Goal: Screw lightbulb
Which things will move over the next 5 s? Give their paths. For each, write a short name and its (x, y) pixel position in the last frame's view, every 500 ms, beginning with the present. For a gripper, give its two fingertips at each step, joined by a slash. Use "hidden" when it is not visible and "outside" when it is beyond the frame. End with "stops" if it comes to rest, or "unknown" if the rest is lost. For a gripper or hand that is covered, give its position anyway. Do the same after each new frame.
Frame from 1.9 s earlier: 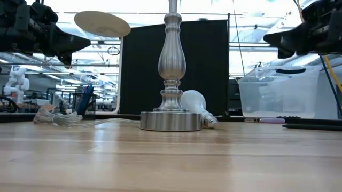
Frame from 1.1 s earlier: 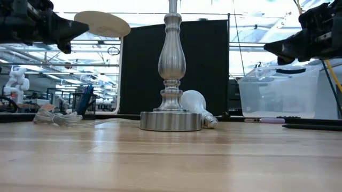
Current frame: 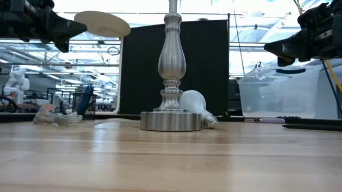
robot's left gripper: (88, 29)/(87, 29) (88, 29)/(88, 29) (89, 31)/(89, 30) (89, 30)/(89, 30) (89, 31)/(89, 31) (92, 42)/(92, 42) (92, 50)/(92, 49) stops
robot's right gripper: (264, 47)/(264, 47) (264, 47)/(264, 47) (264, 50)/(264, 50) (264, 50)/(264, 50) (264, 50)/(264, 50) (264, 50)/(264, 50) (264, 51)/(264, 51) (265, 53)/(265, 53) (265, 57)/(265, 57) stops

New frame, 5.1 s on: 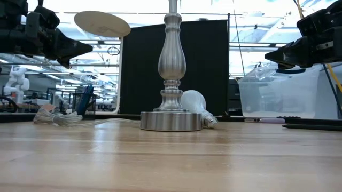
robot's right gripper: (265, 56)/(265, 56) (265, 56)/(265, 56) (258, 62)/(258, 62) stops

